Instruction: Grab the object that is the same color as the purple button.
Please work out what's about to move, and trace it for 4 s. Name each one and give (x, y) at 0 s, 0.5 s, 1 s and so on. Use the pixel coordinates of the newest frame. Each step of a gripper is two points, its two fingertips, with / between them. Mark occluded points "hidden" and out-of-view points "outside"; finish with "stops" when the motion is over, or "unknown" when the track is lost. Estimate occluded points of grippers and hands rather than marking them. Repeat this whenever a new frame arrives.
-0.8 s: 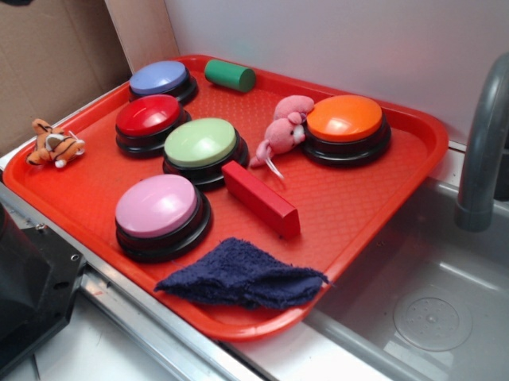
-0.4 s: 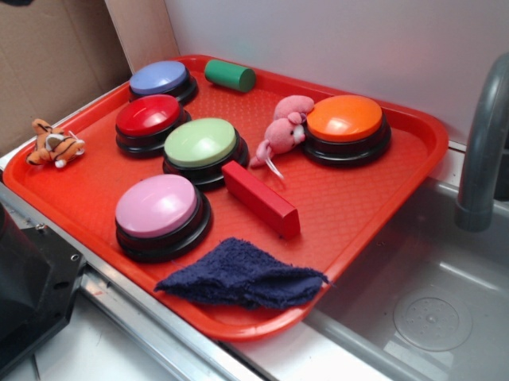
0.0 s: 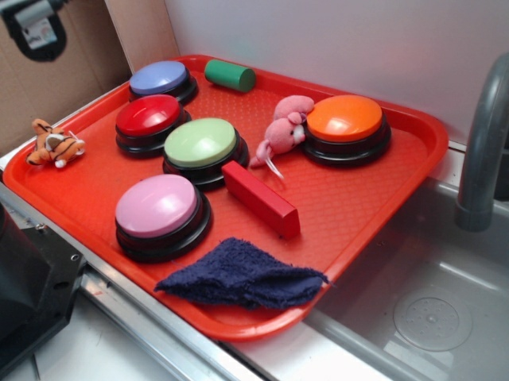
dark blue cloth: (241, 278) (241, 278) (241, 278) (241, 278) (241, 282) (232, 273) (216, 244) (165, 139) (134, 76)
robot's right gripper: (44, 31)/(60, 53) (125, 102)/(124, 146) (213, 191)/(217, 247) (259, 250)/(263, 307) (268, 264)/(271, 311) (262, 268)/(265, 299) (236, 236)/(241, 257) (202, 159)/(211, 174) (122, 36)/(136, 44)

